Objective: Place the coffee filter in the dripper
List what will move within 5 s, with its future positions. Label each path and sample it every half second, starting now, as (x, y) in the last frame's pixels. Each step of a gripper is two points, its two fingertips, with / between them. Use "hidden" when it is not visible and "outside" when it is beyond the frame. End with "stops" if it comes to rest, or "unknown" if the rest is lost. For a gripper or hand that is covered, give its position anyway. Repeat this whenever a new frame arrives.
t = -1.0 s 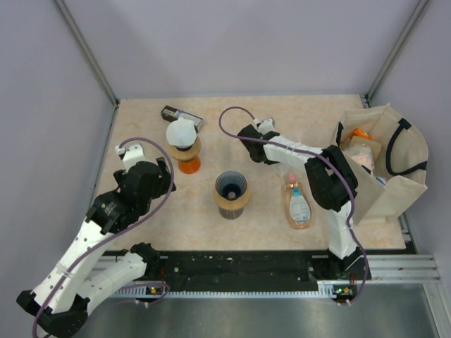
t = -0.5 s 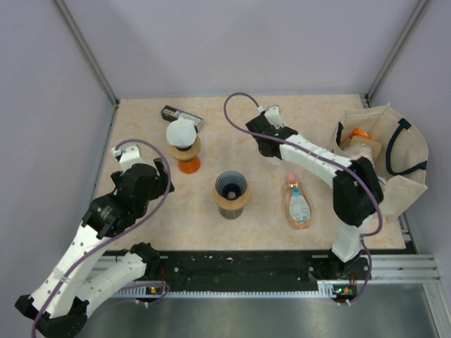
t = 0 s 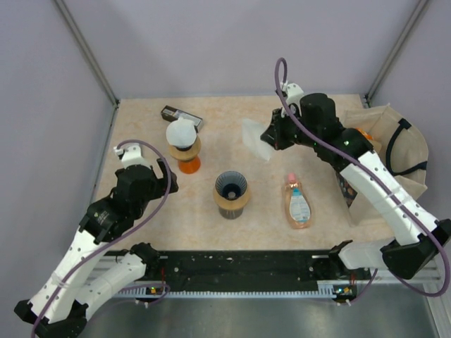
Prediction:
white paper coffee filter: (257, 139) (243, 165) (234, 178) (234, 180) (233, 181) stops
robot's left gripper: (148, 182)/(174, 175) (162, 177)/(187, 173) (189, 161)/(212, 159) (204, 171)/(226, 172) (198, 182)/(222, 184) (196, 184)/(219, 186) (196, 184)/(219, 186) (195, 183)/(219, 186) (195, 184)/(219, 186) (194, 184)/(218, 186) (183, 180)/(208, 180)
robot's right gripper: (262, 136)/(262, 136) (247, 160)/(247, 160) (238, 175)/(239, 174) (238, 173)/(239, 173) (238, 178)/(239, 177) (234, 177)/(243, 171) (232, 166)/(235, 163) (228, 179)/(230, 178) (227, 188)/(229, 186) (229, 192)/(230, 191) (229, 194)/(230, 192)

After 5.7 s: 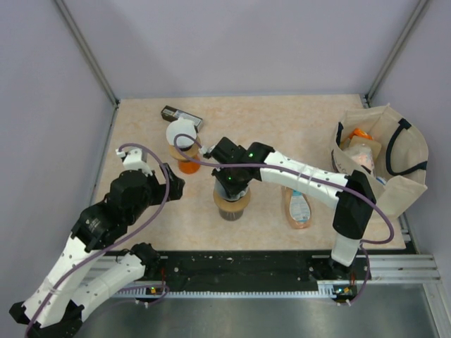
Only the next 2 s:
robot's left gripper: (157, 185)/(183, 181) (165, 186)/(190, 183) (187, 184)/(209, 182) (162, 178)/(186, 171) (139, 178)/(163, 163)
robot's right gripper: (229, 195)/(231, 194) (228, 190)/(230, 189) (228, 186)/(230, 184) (266, 138)/(294, 132) (305, 145)/(336, 149)

